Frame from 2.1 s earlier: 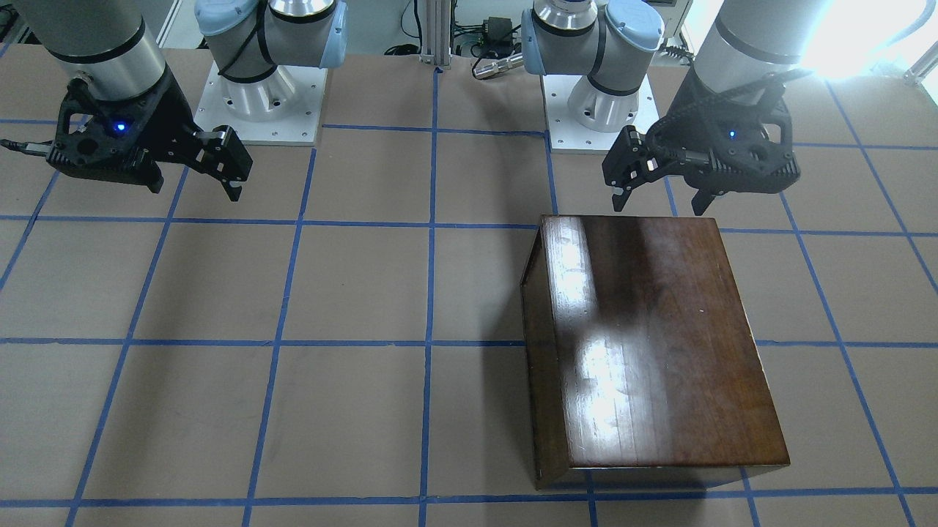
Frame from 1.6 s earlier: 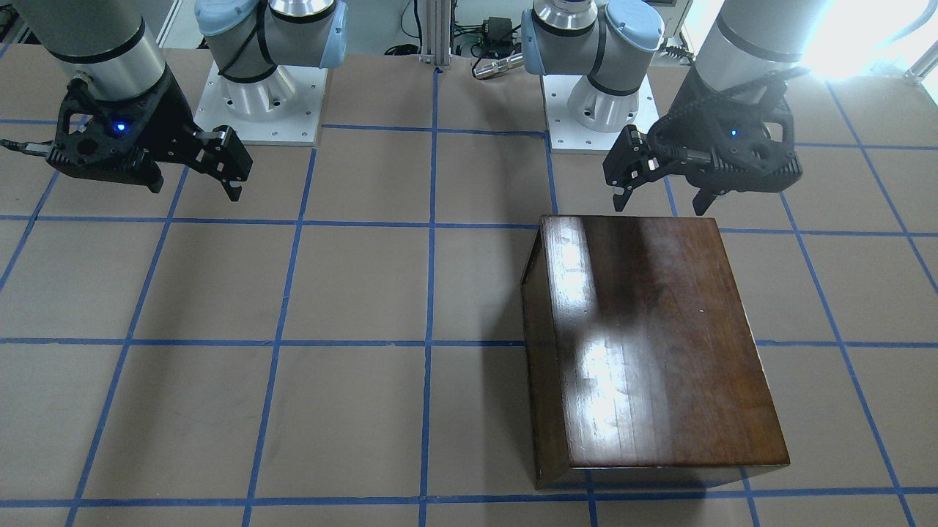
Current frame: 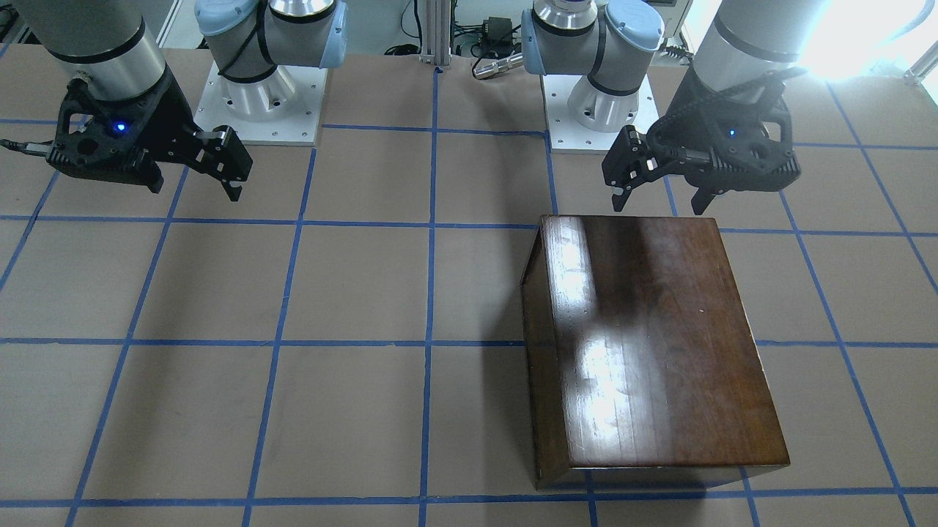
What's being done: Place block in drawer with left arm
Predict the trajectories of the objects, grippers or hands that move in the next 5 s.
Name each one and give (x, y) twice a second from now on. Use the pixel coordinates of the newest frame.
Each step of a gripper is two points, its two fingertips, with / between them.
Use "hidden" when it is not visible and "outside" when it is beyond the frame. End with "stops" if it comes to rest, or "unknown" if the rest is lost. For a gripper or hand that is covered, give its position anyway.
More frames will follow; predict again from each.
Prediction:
robot's left gripper: (689, 210)/(617, 207) (690, 209)/(618, 206) (693, 209)/(620, 206) (733, 227)/(663, 229) (811, 264)/(744, 266) (864, 303)/(797, 302) (858, 322)/(797, 315) (840, 334)/(788, 326) (803, 342)/(759, 333) (787, 349)/(746, 340) (779, 351)/(739, 343)

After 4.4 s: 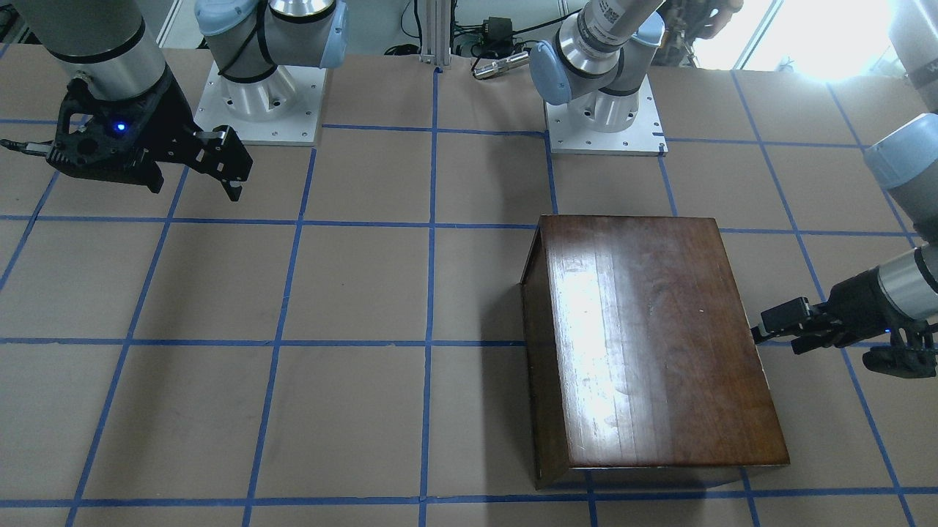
wooden drawer with white handle: hidden hidden hidden (669, 347) (671, 347) (676, 347) (681, 347) (692, 347) (705, 347) (717, 347) (728, 347)
robot's left gripper: (789, 348)/(748, 339) (779, 351)/(739, 343) (777, 351)/(737, 343) (780, 353)/(740, 344) (785, 354)/(744, 345) (790, 355)/(748, 347) (797, 353)/(755, 346) (807, 352)/(762, 345) (826, 347)/(782, 340) (834, 344)/(791, 338) (846, 341)/(800, 336)

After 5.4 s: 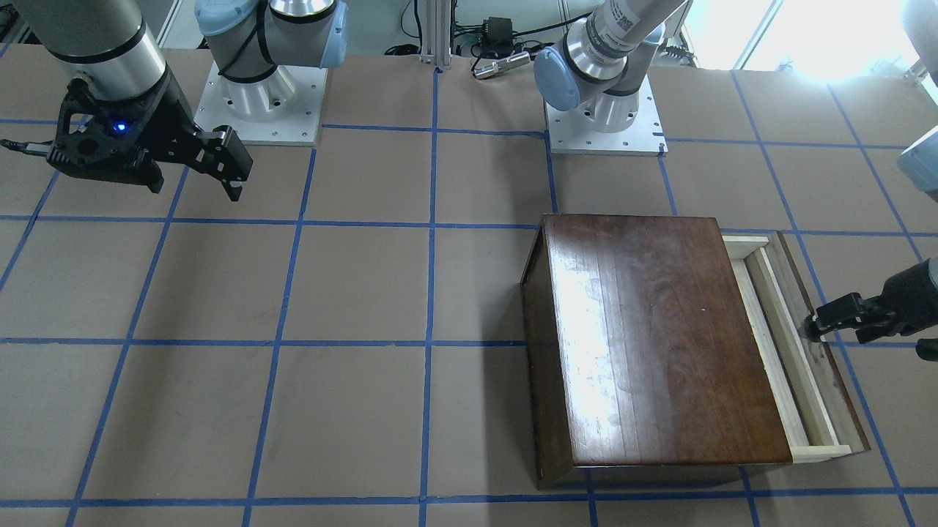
robot's left gripper: (855, 338)/(809, 333) (859, 337)/(812, 332) (864, 334)/(816, 330) (873, 336)/(824, 331) (889, 334)/(838, 330) outside/(891, 347) outside/(930, 374) outside outside outside outside

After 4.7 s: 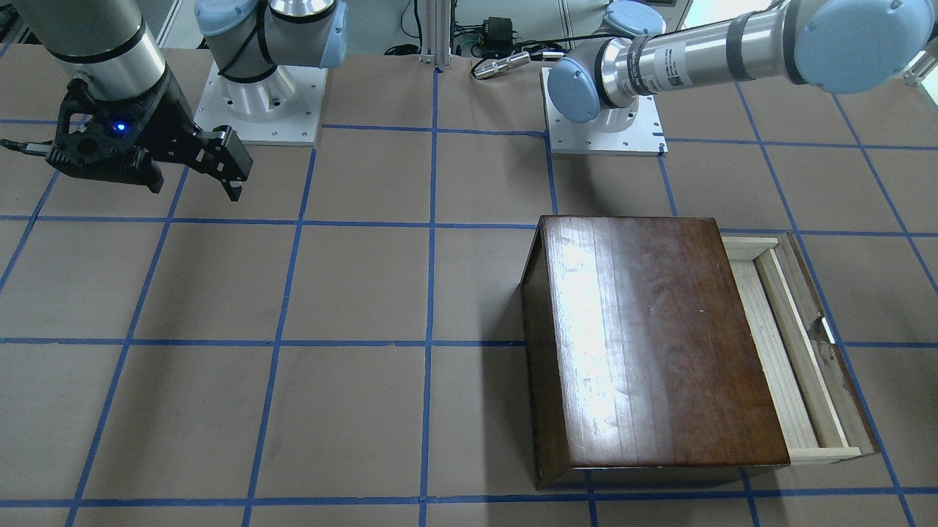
yellow block: hidden hidden hidden hidden hidden hidden hidden hidden hidden (899, 305) (857, 315)
robot's left gripper: outside outside outside outside outside outside outside outside outside (916, 307)/(879, 303) (838, 311)/(801, 309)

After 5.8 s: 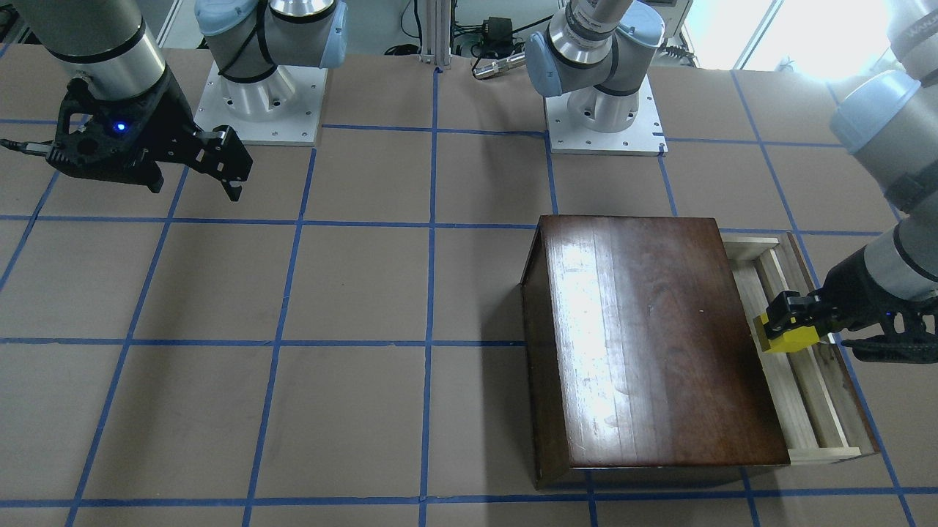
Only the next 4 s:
yellow block: (787, 332) (766, 331) stops
robot's left gripper: (804, 333)/(768, 332) (817, 333)/(760, 332) (827, 327)/(767, 325) (840, 278)/(775, 276) (844, 205)/(774, 203) (845, 187)/(774, 184) (774, 195)/(703, 198) (690, 203)/(620, 208) (685, 203)/(614, 208)

